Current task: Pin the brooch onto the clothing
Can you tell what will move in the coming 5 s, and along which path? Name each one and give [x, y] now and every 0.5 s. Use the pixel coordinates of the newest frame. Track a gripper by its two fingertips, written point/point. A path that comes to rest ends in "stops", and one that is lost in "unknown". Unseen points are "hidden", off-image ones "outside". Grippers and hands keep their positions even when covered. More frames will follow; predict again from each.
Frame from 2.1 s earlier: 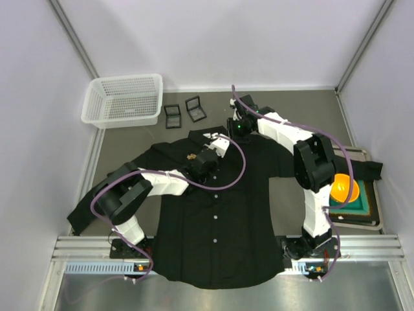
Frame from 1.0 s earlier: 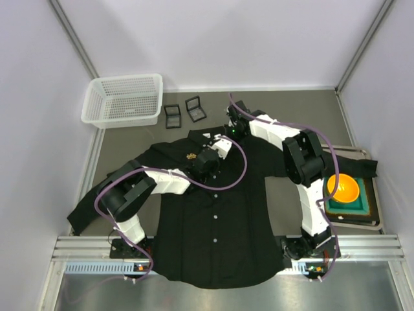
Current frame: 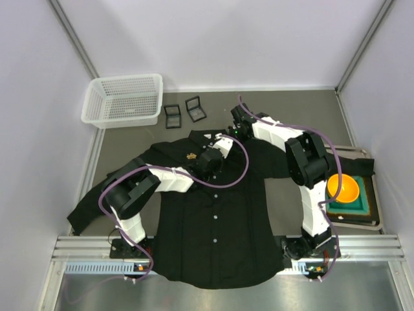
robot's left gripper: [219, 157]/[219, 157] [220, 158]/[220, 158] [221, 158]/[221, 158] [222, 159]/[222, 159] [224, 158]/[224, 158] [224, 157]/[224, 157] [221, 158]/[221, 158] [222, 157]/[222, 157] [221, 159]/[221, 159] [227, 165]/[227, 165] [219, 159]/[219, 159]
robot's right gripper: [223, 156]/[223, 156] [222, 157]/[222, 157] [223, 159]/[223, 159] [223, 159]/[223, 159] [224, 159]/[224, 159] [224, 159]/[225, 159] [222, 157]/[230, 161] [223, 154]/[232, 157] [223, 155]/[230, 157] [223, 152]/[223, 152] [223, 149]/[223, 149]

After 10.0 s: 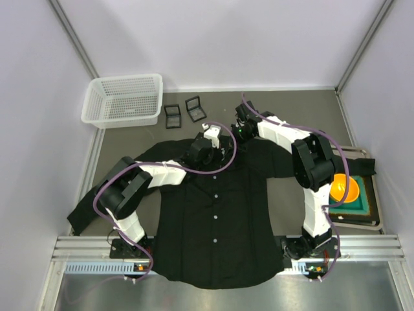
round white brooch: [223, 152] [223, 152] [222, 152] [222, 151] [222, 149] [223, 147] [225, 144] hidden hidden [233, 150] [232, 150]
robot's left gripper: [224, 156]/[224, 156] [224, 155]/[224, 155] [224, 156]/[224, 156] [224, 155]/[224, 155] [224, 154]/[224, 154] [225, 148]/[225, 148] [228, 144]/[228, 144] [227, 140]/[227, 140] [224, 139]/[224, 139] [227, 143]/[227, 143] [231, 152]/[231, 152]
robot's right gripper: [225, 155]/[225, 155] [225, 154]/[225, 154] [224, 155]/[224, 155] [224, 154]/[224, 154] [224, 152]/[228, 154] [223, 145]/[238, 149] [226, 141]/[239, 144] [225, 137]/[237, 141] [223, 135]/[234, 141] [226, 134]/[237, 140] [221, 132]/[232, 138]

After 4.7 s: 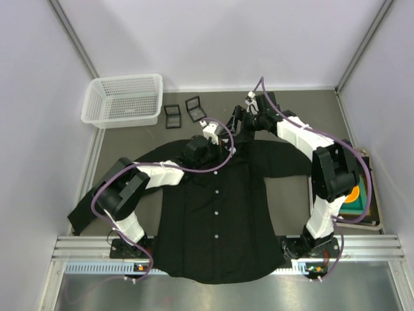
round white brooch: [233, 150] [232, 150] [234, 154] [235, 158] [237, 162] [237, 162] [236, 162] [235, 161] [234, 159] stops
robot's left gripper: [231, 152]/[231, 152] [231, 152]/[231, 152] [236, 158]/[236, 158] [235, 161]/[235, 161] [236, 163]/[236, 163] [236, 162]/[236, 162] [236, 163]/[236, 163] [236, 163]/[236, 163] [235, 160]/[235, 160] stops
robot's right gripper: [221, 134]/[231, 140] [229, 128]/[239, 131] [246, 140]/[248, 132] [248, 160]/[248, 151] [243, 165]/[242, 156] [239, 166]/[238, 161] [237, 167]/[237, 165] [236, 166]/[236, 165] [235, 163]/[235, 163] stops

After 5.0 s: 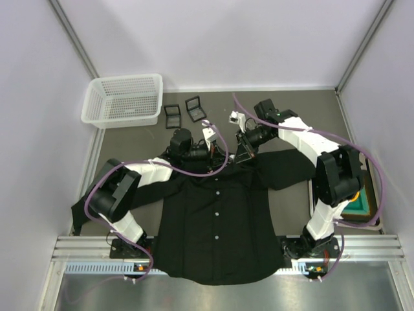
robot's right gripper: [233, 162]/[233, 162] [234, 164]/[234, 164] [234, 161]/[234, 161] [233, 160]/[233, 160] [232, 158]/[233, 158] [234, 156]/[234, 156] [235, 155]/[235, 155] [239, 157]/[239, 154] [240, 160]/[240, 154] [239, 162]/[239, 157] [238, 164]/[237, 158]

